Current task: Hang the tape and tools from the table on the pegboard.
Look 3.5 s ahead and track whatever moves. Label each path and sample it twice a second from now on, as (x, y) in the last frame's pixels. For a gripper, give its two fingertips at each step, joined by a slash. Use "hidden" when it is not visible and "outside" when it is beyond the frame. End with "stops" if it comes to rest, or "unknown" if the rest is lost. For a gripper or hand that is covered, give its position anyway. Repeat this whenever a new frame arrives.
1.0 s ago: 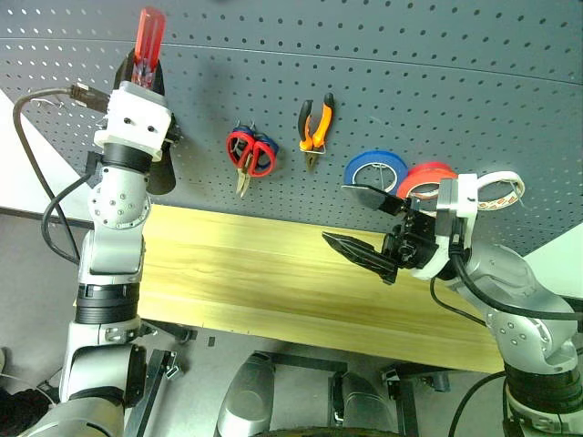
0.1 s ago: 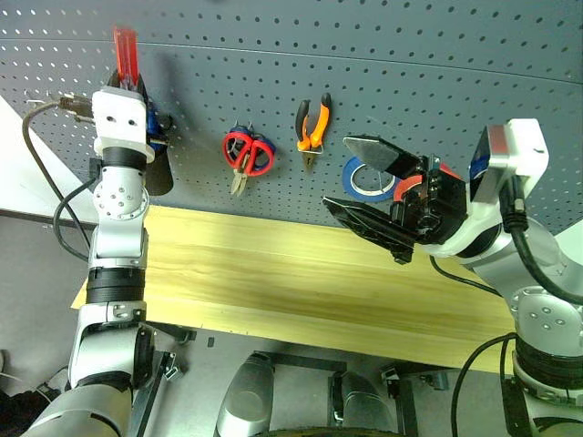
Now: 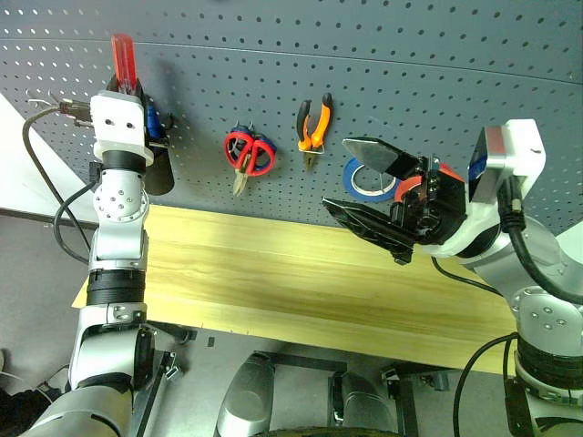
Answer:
red-handled screwdriver: (127, 90) (134, 110) (142, 130) (146, 140) (151, 151) (156, 163) (141, 168) (135, 171)
left gripper: (116, 74)/(138, 78) (102, 81)/(143, 87) (87, 87)/(148, 96) (132, 132)/(187, 143) (196, 190)/(235, 205) (259, 247)/(284, 267) (264, 273)/(280, 285) (273, 288)/(277, 290)
right gripper: (343, 140)/(322, 200) (337, 149)/(318, 208) (332, 158)/(314, 215) (339, 179)/(319, 229) (347, 207)/(324, 248) (354, 234)/(330, 267) (353, 252)/(339, 269) (350, 263)/(347, 267)

